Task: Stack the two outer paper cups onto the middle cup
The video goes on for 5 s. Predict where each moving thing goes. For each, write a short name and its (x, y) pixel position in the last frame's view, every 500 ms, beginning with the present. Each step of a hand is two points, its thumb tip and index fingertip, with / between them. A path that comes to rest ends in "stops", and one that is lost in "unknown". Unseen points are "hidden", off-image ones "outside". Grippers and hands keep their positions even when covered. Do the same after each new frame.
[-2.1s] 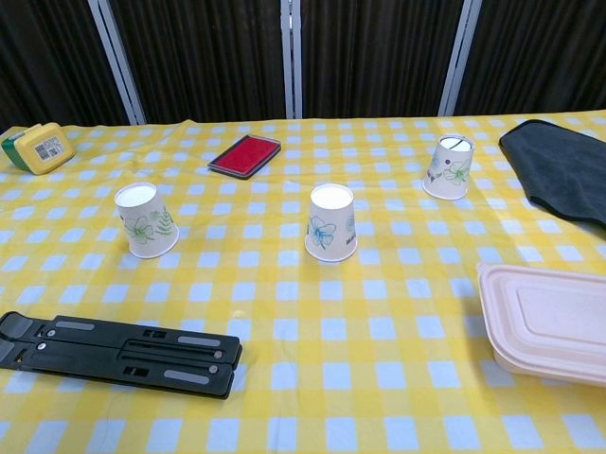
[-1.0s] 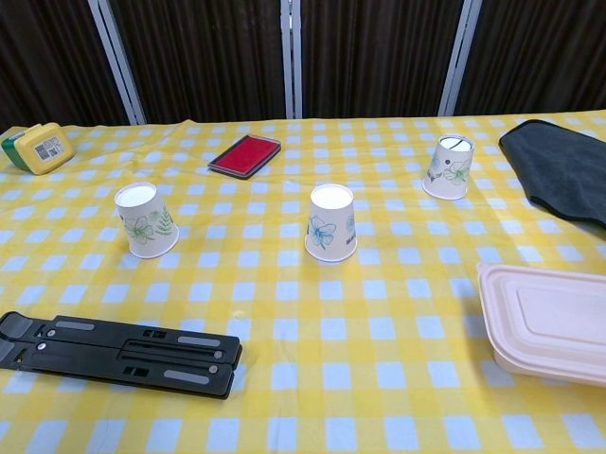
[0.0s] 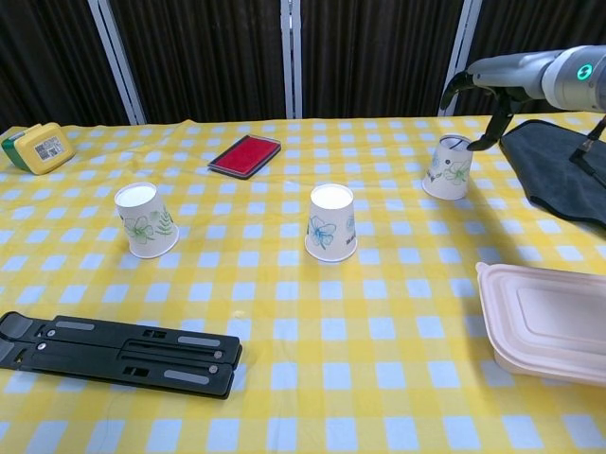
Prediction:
paper cup with black line on base: (448, 167) (448, 167) (450, 169) (397, 146) (310, 138) (320, 151) (329, 163) (333, 175) (331, 178) (328, 186) (328, 205)
right robot hand: (468, 148)/(442, 109) (463, 158)/(441, 126) (456, 165)/(443, 142) (406, 142)/(396, 112) (322, 135)/(297, 102) (331, 149)/(307, 115) (336, 161)/(311, 128) (335, 173)/(311, 141) (333, 177)/(308, 144) (334, 187)/(293, 132) (398, 179)/(347, 100)

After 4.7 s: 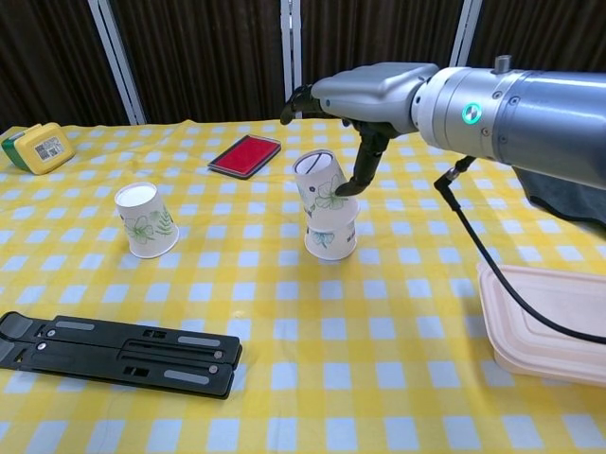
paper cup with black line on base: (325, 190) (330, 215) stops
paper cup with green flower and fern: (146, 220) (146, 220) (146, 220) (146, 220) (146, 220) (145, 221) (154, 199) (210, 161) (297, 153) (322, 162) (332, 175)
right robot hand: (335, 192)/(283, 123) (439, 170)/(390, 85) outside outside outside outside outside outside outside outside outside
left robot hand: outside outside outside outside (51, 190)/(94, 131) (111, 208)/(146, 171) (133, 196)/(160, 167) (187, 158)/(216, 125) (277, 149)/(306, 115) (302, 159)/(330, 124) (308, 165)/(338, 121)

